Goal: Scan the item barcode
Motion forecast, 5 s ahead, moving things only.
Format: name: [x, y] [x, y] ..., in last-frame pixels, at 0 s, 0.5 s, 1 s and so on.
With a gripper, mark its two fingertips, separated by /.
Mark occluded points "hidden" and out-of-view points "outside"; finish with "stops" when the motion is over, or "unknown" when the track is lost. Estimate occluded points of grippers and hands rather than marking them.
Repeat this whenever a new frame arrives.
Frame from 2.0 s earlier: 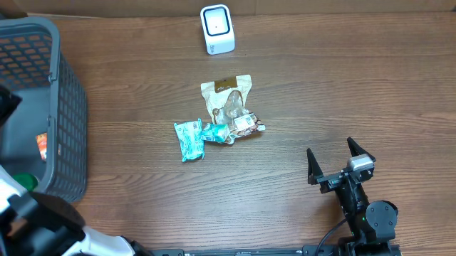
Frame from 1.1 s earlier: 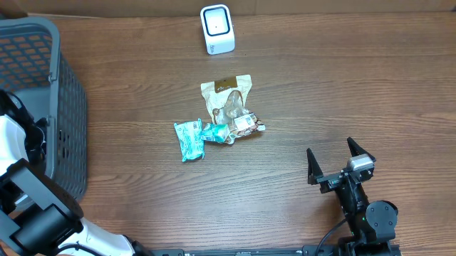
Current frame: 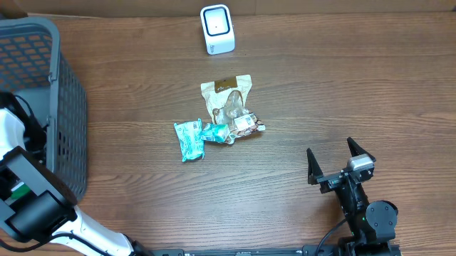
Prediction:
small orange packet: hidden hidden [95, 73] [184, 101] [263, 130] [275, 147] stops
robot's left gripper: [61, 155]/[62, 155] [29, 84]/[29, 84] [97, 95]/[97, 95] [207, 110]/[207, 110] [256, 147]/[256, 147] [247, 133]/[272, 134] [174, 69]/[215, 67] [5, 106]/[44, 73] outside/[26, 113] [11, 174]/[38, 140] [11, 206]/[32, 171]

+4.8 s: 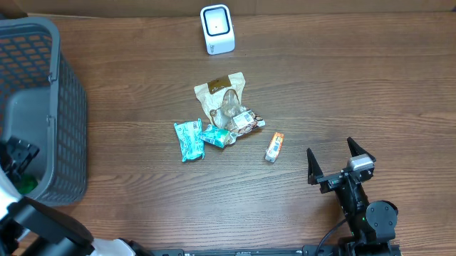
jar with green lid: [23, 185] [24, 187] [27, 186] [32, 174] hidden hidden [31, 159] [25, 128] [23, 85] [63, 74] [130, 97]
robot's left gripper: [6, 195]/[30, 160] [16, 208]/[37, 174] [20, 198]/[37, 167] [30, 181]/[45, 154] [43, 180]/[59, 159] [44, 179]/[57, 162] [33, 170]/[44, 155] [20, 137]/[29, 121] outside/[8, 80] [58, 87]/[77, 77] [137, 112]/[154, 107]

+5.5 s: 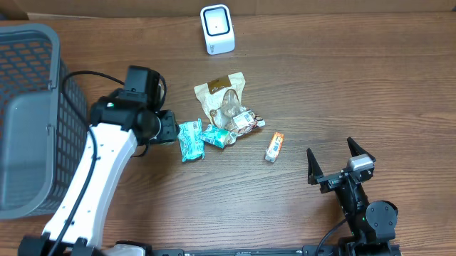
robot's left gripper: [155, 134]/[172, 131] [159, 146]/[174, 143] [162, 145]/[180, 139] [157, 149]/[185, 141] [132, 93]/[173, 85] [6, 120]/[53, 89] [5, 127]/[47, 98] [18, 125]/[56, 98] [27, 125]/[62, 99] stops

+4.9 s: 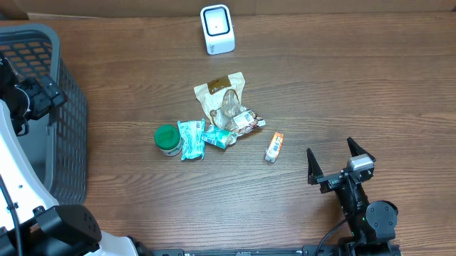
small orange packet: [275, 147] [275, 147] [275, 147] [275, 147] [275, 147] [275, 147] [275, 147] [275, 147] [275, 147] [269, 145] [257, 142]
robot's right gripper: [310, 150]/[347, 139] [310, 150]/[347, 139] [310, 150]/[347, 139] [310, 150]/[347, 139] [310, 150]/[347, 139] [310, 150]/[347, 138] [299, 156]/[331, 139] [290, 133]/[318, 125] [292, 141]/[301, 146] [279, 151]/[289, 154] [255, 142]/[270, 145]

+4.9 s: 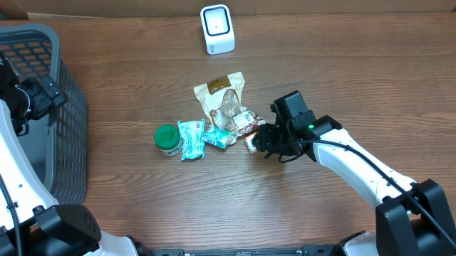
small orange packet: [257, 142] [256, 142] hidden [265, 134] [265, 134] [265, 134] [265, 134] [264, 136] [263, 138] [261, 134] [255, 113]
beige and brown snack pouch: [228, 106] [228, 106] [228, 106] [228, 106] [228, 106] [228, 106] [228, 106] [228, 106] [228, 106] [226, 105] [215, 97]
robot's right gripper: [255, 143]/[271, 145] [245, 139]/[260, 143] [233, 153]/[246, 157] [262, 144]/[277, 150] [270, 132]/[284, 141] [272, 133]/[284, 141] [270, 138]/[280, 143] [268, 139]/[278, 144] [267, 143]/[274, 146] [266, 145]/[266, 145] [262, 118]/[262, 118]

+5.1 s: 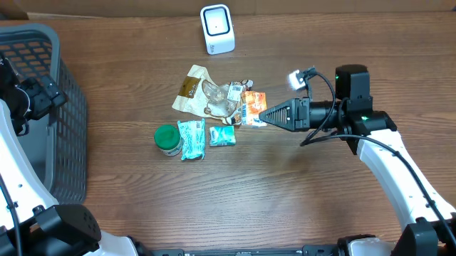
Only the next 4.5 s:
small orange packet: [254, 109] [254, 99] [254, 95] [254, 106] [254, 120] [239, 75] [224, 29] [210, 24] [208, 27] [209, 28]
robot's right gripper: [261, 117]/[261, 117] [263, 106]/[263, 106] [264, 103]/[264, 103] [263, 108]/[263, 108] [261, 129]/[261, 129] [269, 91]/[269, 92] [236, 34]/[236, 33] [218, 23]/[218, 22] [219, 31]/[219, 31] [219, 33]/[219, 32]

